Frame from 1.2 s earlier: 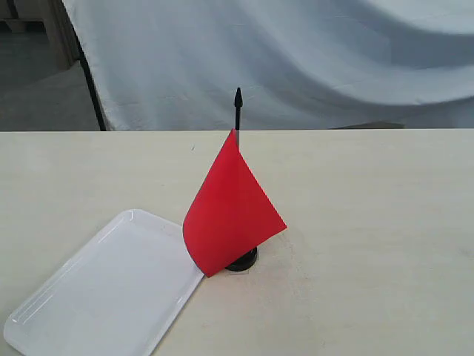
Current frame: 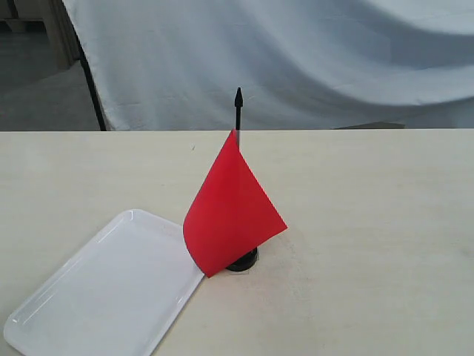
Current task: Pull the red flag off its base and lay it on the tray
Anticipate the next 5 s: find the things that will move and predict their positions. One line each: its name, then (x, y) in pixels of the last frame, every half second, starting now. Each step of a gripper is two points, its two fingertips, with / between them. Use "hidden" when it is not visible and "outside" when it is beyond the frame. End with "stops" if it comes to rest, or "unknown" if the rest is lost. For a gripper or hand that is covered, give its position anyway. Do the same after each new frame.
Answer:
red flag with pole: (231, 206) (231, 206) (231, 206) (231, 206) (229, 204) (225, 194) (217, 182) (112, 200) (92, 276) (107, 286) (116, 284)
robot's right gripper: outside (408, 143)/(408, 143) (264, 236)/(264, 236) (249, 253)/(273, 224) (250, 218)/(295, 181) (215, 213)/(240, 188) (234, 152)/(236, 150) (155, 201)/(155, 199) (139, 251)/(138, 249) (146, 277)/(128, 246) (142, 286)/(127, 248)

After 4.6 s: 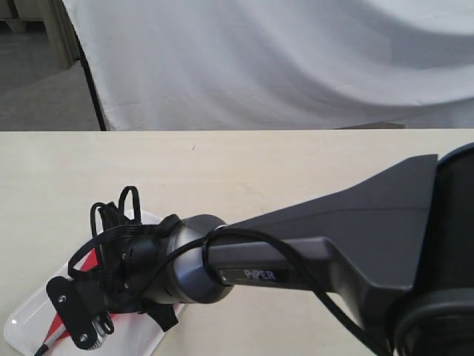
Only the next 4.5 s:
red flag with pole: (111, 285) (117, 283) stops
robot's right gripper: (147, 281)/(126, 243) (136, 274)/(129, 250) (224, 219)/(224, 219) (439, 196)/(439, 196) outside outside outside outside stops

